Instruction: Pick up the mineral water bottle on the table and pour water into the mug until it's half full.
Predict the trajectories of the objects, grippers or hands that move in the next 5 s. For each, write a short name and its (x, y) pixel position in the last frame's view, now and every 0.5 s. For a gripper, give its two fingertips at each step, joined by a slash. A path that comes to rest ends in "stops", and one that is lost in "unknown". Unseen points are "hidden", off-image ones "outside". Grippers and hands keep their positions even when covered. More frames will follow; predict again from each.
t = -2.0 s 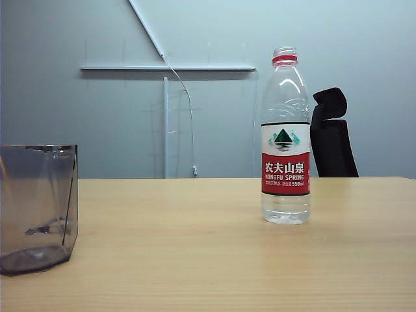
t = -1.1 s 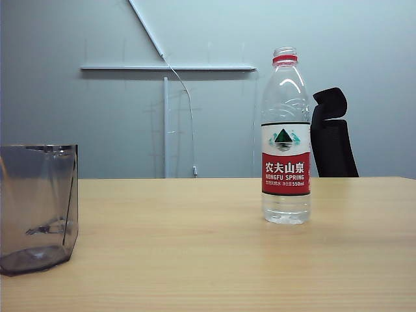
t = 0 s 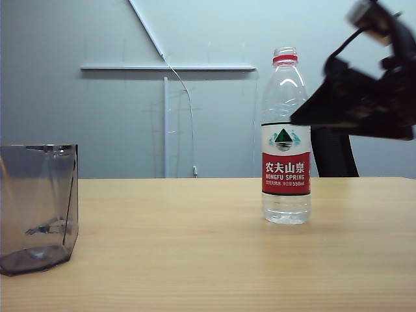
clear water bottle with red label: (286, 137) (285, 137) (283, 137) (282, 137) (235, 114) (169, 111) (144, 121) (144, 120) (147, 115) (151, 112) (152, 112)
robot's right gripper: (297, 120)/(339, 128) (274, 143)/(314, 148) (262, 145)/(299, 150) (264, 145)/(284, 149) (229, 114)/(242, 118) (158, 132)/(172, 125) (152, 151)/(163, 133) (159, 152)/(164, 131) (165, 138)/(167, 116) (169, 133)/(168, 110) (172, 133)/(169, 110)

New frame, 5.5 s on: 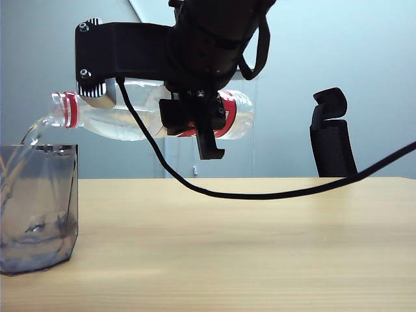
clear water bottle with red label: (153, 111) (154, 111) (155, 111) (155, 111) (155, 111) (153, 109) (153, 107) (169, 99) (232, 99) (250, 128) (252, 136)
robot's right gripper: (172, 131)/(169, 108) (173, 131)/(169, 108) (174, 131)/(171, 108) (174, 131)/(171, 108) (174, 131)/(171, 108) (165, 132)/(167, 110) (156, 132)/(167, 114) (162, 116)/(178, 111) (216, 116)/(233, 116) (233, 131)/(252, 133) (230, 146)/(258, 148)

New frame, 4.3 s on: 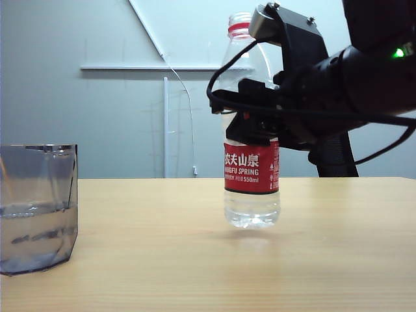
clear water bottle with red label: (249, 123) (251, 133) (252, 136) stops
robot's right gripper: (230, 133)/(249, 135) (230, 143)/(257, 145) (214, 144)/(268, 150) (225, 132)/(280, 141) (219, 128)/(276, 139) (266, 132)/(326, 151) (313, 59)/(338, 78) outside (396, 11)/(396, 11) outside outside

